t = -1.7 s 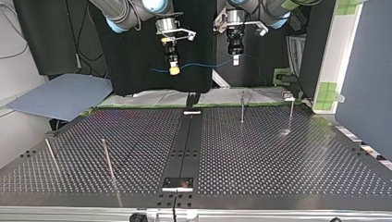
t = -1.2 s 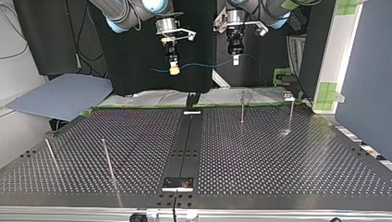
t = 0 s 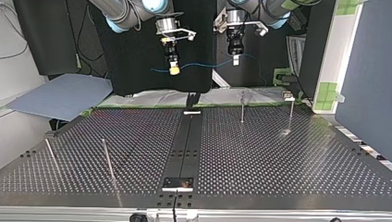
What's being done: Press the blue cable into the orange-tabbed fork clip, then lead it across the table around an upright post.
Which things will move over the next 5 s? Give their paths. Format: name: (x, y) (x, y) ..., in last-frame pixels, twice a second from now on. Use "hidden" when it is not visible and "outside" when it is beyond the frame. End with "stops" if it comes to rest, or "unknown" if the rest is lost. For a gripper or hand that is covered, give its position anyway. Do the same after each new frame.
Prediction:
blue cable: (218, 66) (218, 66) (218, 66) (218, 66) (218, 64) (218, 63) (219, 62) (220, 61) (224, 62) (227, 67) (227, 69)
robot's left gripper: (236, 64) (236, 64) (236, 64) (236, 64) (235, 62) (235, 62) (235, 62) (237, 61) (247, 55) (250, 60) (255, 70)
robot's right gripper: (175, 71) (175, 71) (175, 71) (175, 71) (175, 71) (176, 69) (176, 57) (178, 60) (182, 77) (186, 73) (187, 71)

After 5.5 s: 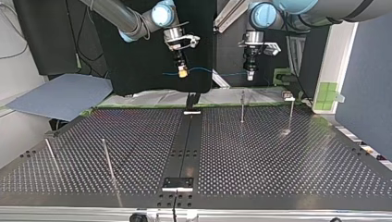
blue cable: (225, 74) (227, 77) (228, 84) (228, 95) (228, 98) (227, 98) (227, 98) (225, 100) stops
robot's left gripper: (251, 79) (258, 82) (254, 81) (254, 89) (256, 93) (256, 98) (256, 103) (258, 110) (260, 112) (263, 109) (260, 99)
robot's right gripper: (184, 73) (183, 78) (187, 82) (190, 93) (190, 94) (187, 93) (184, 95) (180, 103) (177, 108) stops

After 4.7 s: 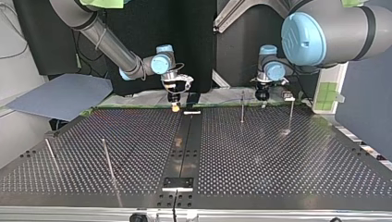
robot's left gripper: (262, 104) (258, 98) (252, 89) (250, 89) (247, 89) (247, 89) (247, 89) (243, 87) (235, 90) (227, 92) (232, 96)

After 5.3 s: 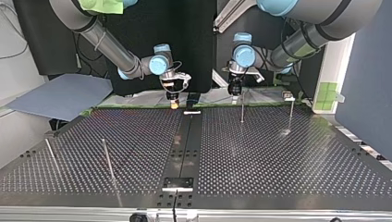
blue cable: (220, 100) (219, 101) (219, 101) (219, 101) (219, 101) (219, 103) (217, 106) (215, 112) (212, 122) (207, 134) (199, 144)
robot's left gripper: (233, 100) (230, 103) (231, 104) (232, 104) (232, 104) (231, 104) (227, 107) (225, 113) (223, 125) (223, 137) (220, 146)
robot's right gripper: (176, 104) (176, 104) (176, 104) (176, 104) (176, 104) (176, 104) (175, 110) (175, 116) (172, 125) (164, 136) (153, 148)

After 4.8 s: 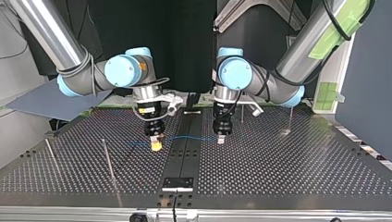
blue cable: (203, 139) (193, 150) (182, 160) (169, 169) (158, 173) (142, 174) (128, 175) (116, 169) (113, 163) (113, 158) (119, 154)
robot's left gripper: (221, 142) (217, 154) (209, 167) (194, 176) (181, 177) (161, 173) (145, 173) (135, 170) (136, 163) (139, 159) (141, 152)
robot's right gripper: (158, 143) (141, 156) (122, 159) (106, 162) (92, 163) (79, 164) (68, 162) (54, 162) (45, 160) (52, 155) (67, 144)

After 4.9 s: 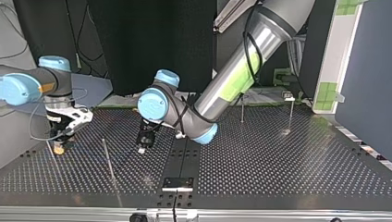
robot's left gripper: (142, 152) (141, 151) (145, 150) (149, 152) (149, 151) (150, 150) (151, 150) (151, 150) (152, 146) (160, 144) (158, 144)
robot's right gripper: (64, 146) (78, 138) (87, 129) (95, 114) (93, 107) (92, 99) (90, 92) (90, 90) (91, 92) stops

